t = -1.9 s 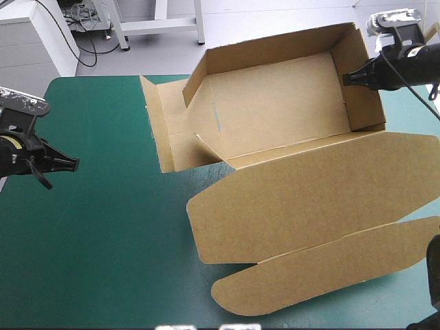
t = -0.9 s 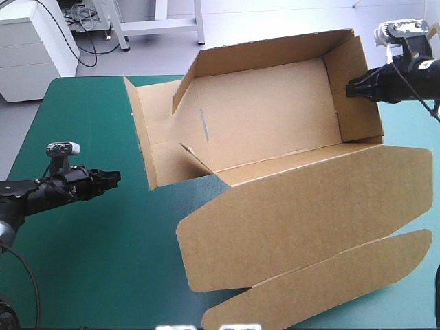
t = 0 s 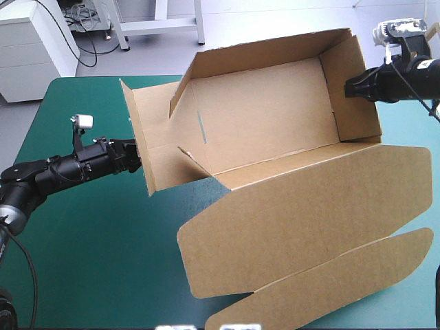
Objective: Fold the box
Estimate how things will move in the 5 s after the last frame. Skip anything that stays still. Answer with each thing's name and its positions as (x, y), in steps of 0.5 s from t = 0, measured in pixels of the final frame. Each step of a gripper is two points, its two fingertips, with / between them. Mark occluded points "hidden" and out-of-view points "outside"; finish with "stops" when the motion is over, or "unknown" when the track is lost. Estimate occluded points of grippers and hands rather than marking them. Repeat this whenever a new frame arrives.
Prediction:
brown cardboard box: (281, 179) (284, 172) (279, 165) (274, 156) (271, 145) (270, 139) (267, 143) (249, 162) (233, 193) (217, 225) (213, 228)
left gripper: (157, 150)/(154, 144) (176, 142)/(170, 133) (183, 135)/(175, 127) (189, 126)/(180, 121) (202, 109)/(190, 107) (206, 94)/(194, 98) (197, 97)/(185, 101) (178, 111)/(165, 115) (167, 134)/(154, 136) (156, 158)/(143, 158) (155, 158)/(142, 158)
right gripper: (351, 91)/(357, 90) (332, 91)/(338, 90) (319, 87)/(325, 85) (313, 82)/(319, 81) (314, 78)/(320, 77) (318, 73)/(324, 72) (313, 76)/(319, 75) (293, 91)/(299, 91) (277, 119)/(283, 118) (262, 146)/(268, 146) (253, 152)/(265, 148)

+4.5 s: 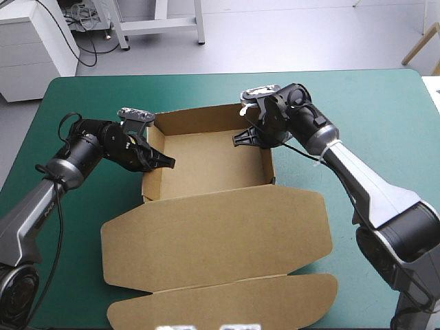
brown cardboard box: (217, 225) (212, 228) (208, 231) (204, 234) (204, 234) (204, 234) (204, 234) (203, 234) (236, 223) (292, 205) (346, 184)
left gripper: (155, 158)/(143, 158) (155, 158)/(142, 158) (154, 157)/(141, 158) (154, 157)/(140, 158) (104, 175)/(90, 164) (84, 190)/(71, 174) (92, 218)/(80, 203) (98, 232)/(87, 220) (99, 230)/(88, 218) (100, 228)/(89, 215) (100, 227)/(89, 214)
right gripper: (261, 147)/(267, 146) (253, 152)/(265, 148) (244, 156)/(263, 150) (236, 161)/(261, 151) (249, 147)/(272, 137) (249, 145)/(271, 136) (240, 157)/(265, 149) (246, 160)/(261, 156) (282, 146)/(289, 145) (331, 125)/(338, 124) (411, 117)/(417, 118)

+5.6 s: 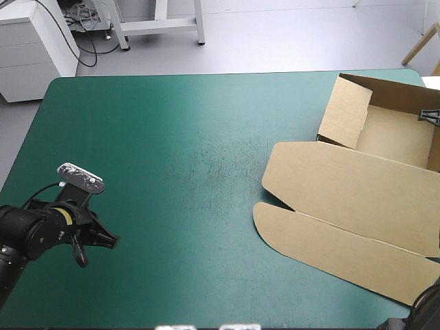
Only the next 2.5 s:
left gripper: (100, 228)/(89, 215) (102, 227)/(91, 214) (103, 226)/(93, 213) (105, 235)/(96, 221) (108, 269)/(102, 254) (107, 276)/(102, 260)
right gripper: (439, 131)/(439, 132) (413, 136)/(423, 137) (388, 141)/(406, 142) (368, 162)/(394, 162) (367, 224)/(393, 224) (363, 243)/(389, 243)

